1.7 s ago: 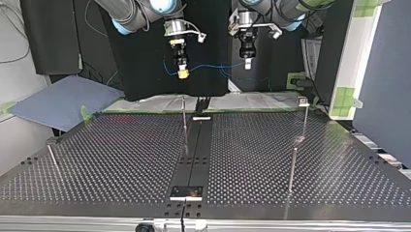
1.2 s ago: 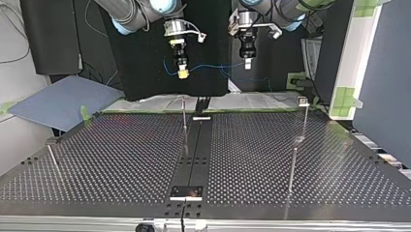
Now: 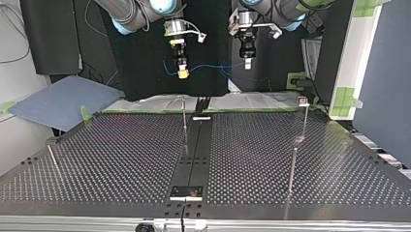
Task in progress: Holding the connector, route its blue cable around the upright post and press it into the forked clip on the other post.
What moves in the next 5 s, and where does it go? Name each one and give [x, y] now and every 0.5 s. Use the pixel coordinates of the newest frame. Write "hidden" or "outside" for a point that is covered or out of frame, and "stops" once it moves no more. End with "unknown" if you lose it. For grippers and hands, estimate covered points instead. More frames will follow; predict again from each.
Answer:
blue cable with connector: [202, 66] [202, 66] [202, 66] [202, 66] [202, 66] [202, 66] [202, 66] [202, 66] [202, 66] [206, 63] [210, 61]
robot's right gripper: [184, 74] [184, 74] [184, 74] [184, 74] [184, 74] [184, 74] [184, 74] [184, 74] [184, 74] [190, 72] [201, 62]

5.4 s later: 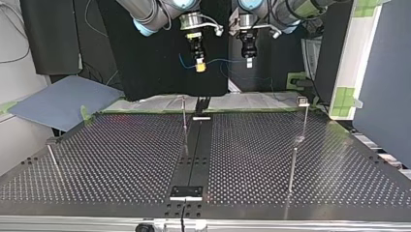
blue cable with connector: [211, 61] [211, 67] [213, 83] [214, 100] [218, 116] [232, 132] [243, 143] [252, 152] [248, 155] [235, 154] [232, 149]
robot's left gripper: [249, 66] [258, 72] [263, 92] [278, 106] [296, 124] [331, 141] [372, 159] [365, 168] [356, 178] [327, 172] [313, 170]
robot's right gripper: [201, 66] [193, 71] [190, 88] [183, 105] [177, 122] [173, 140] [175, 146] [178, 150] [177, 151] [177, 149] [179, 142]

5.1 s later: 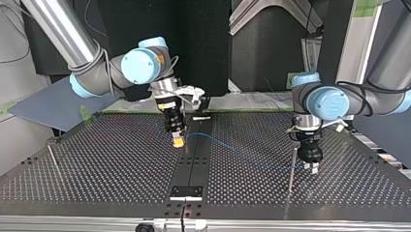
blue cable with connector: [231, 148] [226, 143] [220, 145] [216, 142] [212, 134] [212, 128] [216, 124] [220, 119] [224, 117] [227, 116] [229, 115]
robot's left gripper: [312, 169] [307, 168] [305, 169] stops
robot's right gripper: [180, 139] [175, 131] [159, 129] [144, 120] [133, 106] [132, 90] [134, 83] [140, 78] [144, 74] [152, 73] [157, 68]

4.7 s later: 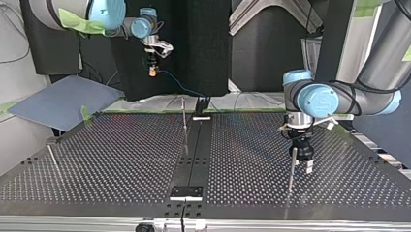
blue cable with connector: [228, 117] [229, 113] [231, 109] [231, 104] [231, 98] [232, 100] [232, 102] [231, 104] [233, 102] stops
robot's left gripper: [304, 167] [302, 167] [300, 166] [300, 165] [299, 165] [298, 155] [304, 150] [302, 136] [276, 114] [260, 90] [240, 88]
robot's right gripper: [154, 71] [158, 64] [160, 54] [156, 54] [152, 58] [146, 70] [142, 79] [138, 86] [144, 80] stops

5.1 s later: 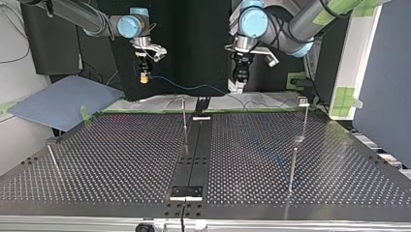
robot's left gripper: [239, 89] [233, 87] [223, 95] [224, 96] [224, 84] [222, 79] [221, 78] [218, 86] [215, 87] [214, 91] [218, 95]

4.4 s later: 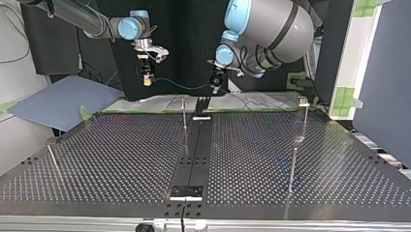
robot's left gripper: [214, 89] [217, 95] [219, 96] [218, 97] [218, 98] [214, 100] [211, 99] [208, 97] [207, 98] [209, 97] [209, 94]
robot's right gripper: [149, 81] [152, 81] [152, 81] [151, 81] [148, 83] [149, 83] [154, 82] [159, 82] [161, 82] [160, 82] [158, 84]

